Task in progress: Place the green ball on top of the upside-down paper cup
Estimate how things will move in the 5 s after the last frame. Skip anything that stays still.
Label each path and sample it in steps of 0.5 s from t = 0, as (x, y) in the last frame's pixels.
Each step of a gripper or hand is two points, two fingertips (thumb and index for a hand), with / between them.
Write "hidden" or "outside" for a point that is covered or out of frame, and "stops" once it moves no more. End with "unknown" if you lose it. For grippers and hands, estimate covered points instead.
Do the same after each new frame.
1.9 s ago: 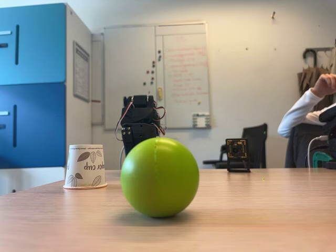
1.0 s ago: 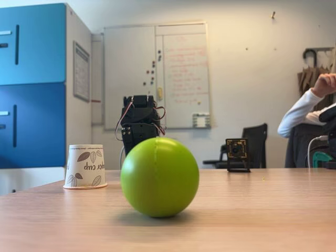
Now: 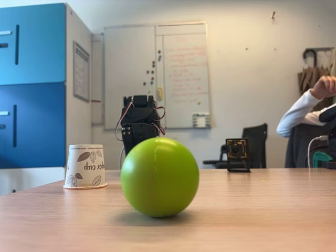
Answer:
human hand: (335, 92)/(335, 88) (335, 99)/(335, 95) (334, 106)/(335, 102) (334, 113)/(335, 109) (334, 76)/(335, 69) outside outside outside outside outside outside
gripper: (138, 174)/(138, 174) (138, 174)/(138, 174) (138, 174)/(138, 174) (139, 175)/(139, 175) (140, 138)/(140, 138) (168, 104)/(165, 104) (204, 92)/(180, 93) (198, 119)/(131, 125) (189, 142)/(98, 154) (199, 162)/(103, 181) (196, 178)/(115, 196)

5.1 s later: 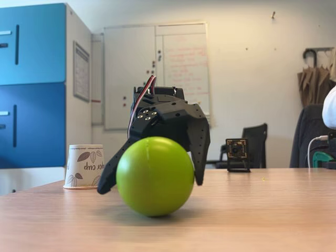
green ball: (155, 176) (153, 176) (153, 176) (144, 104) (125, 96) (106, 88) (95, 90) (96, 107) (92, 121) (86, 127) (86, 128)
gripper: (195, 179)/(121, 195) (191, 180)/(131, 194) (189, 179)/(134, 192) (180, 74)/(129, 85) (143, 35)/(101, 40) (113, 66)/(82, 71) (110, 98)/(83, 102) (111, 117)/(84, 121) (105, 130)/(78, 134) (99, 133)/(68, 137) (102, 126)/(62, 132)

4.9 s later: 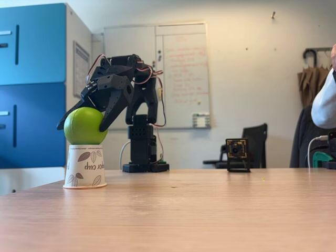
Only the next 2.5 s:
human hand: outside outside (334, 82)/(335, 77) (335, 95)/(334, 96) (335, 105)/(333, 108) (335, 110)/(333, 113)
gripper: (100, 129)/(61, 135) (104, 104)/(63, 112) (106, 69)/(89, 73) (138, 133)/(138, 133) (145, 170)/(145, 170) (143, 174)/(143, 174)

